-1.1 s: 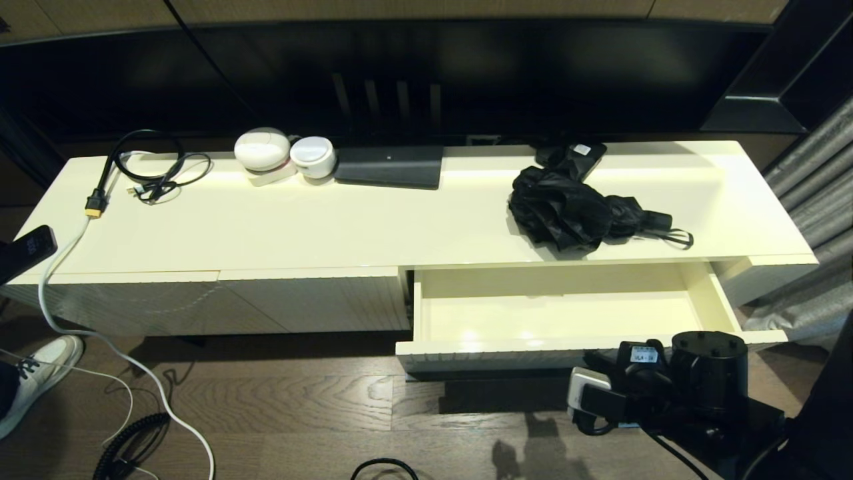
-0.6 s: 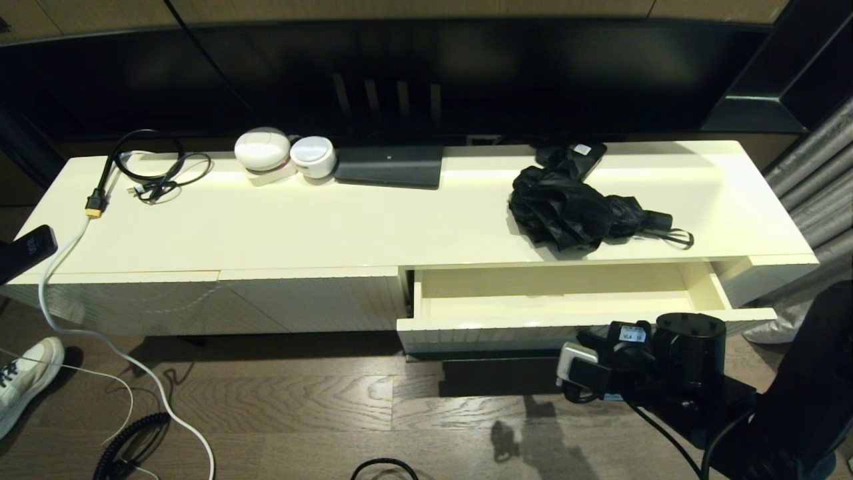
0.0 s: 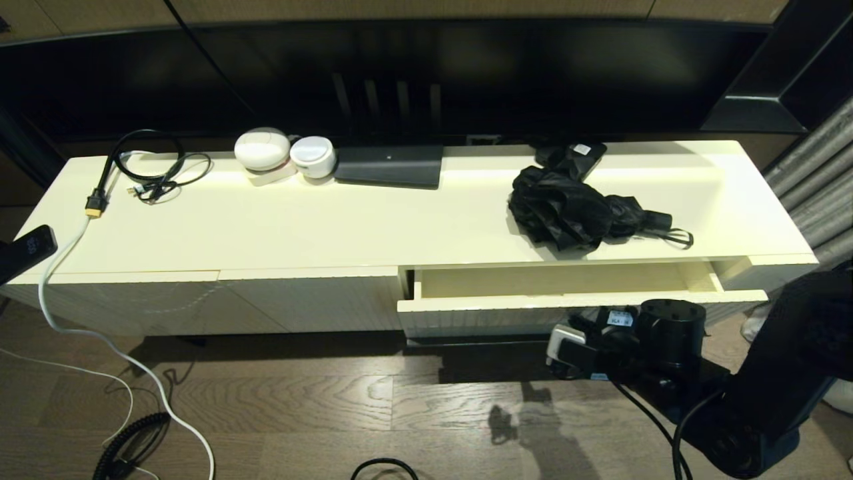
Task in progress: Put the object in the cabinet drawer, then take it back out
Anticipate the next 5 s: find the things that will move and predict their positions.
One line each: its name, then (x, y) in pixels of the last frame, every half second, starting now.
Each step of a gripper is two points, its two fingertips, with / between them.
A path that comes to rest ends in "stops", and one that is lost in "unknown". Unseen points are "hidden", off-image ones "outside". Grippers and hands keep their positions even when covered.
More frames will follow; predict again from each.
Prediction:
cream cabinet drawer with black handle: (570, 291) (567, 281) (566, 276) stops
robot's right gripper: (575, 320)/(575, 319) (575, 309)/(575, 307) (573, 298)/(573, 297) (569, 291)/(569, 290) (584, 305)/(585, 304) (635, 281)/(636, 280) (817, 227)/(820, 226) outside outside outside outside

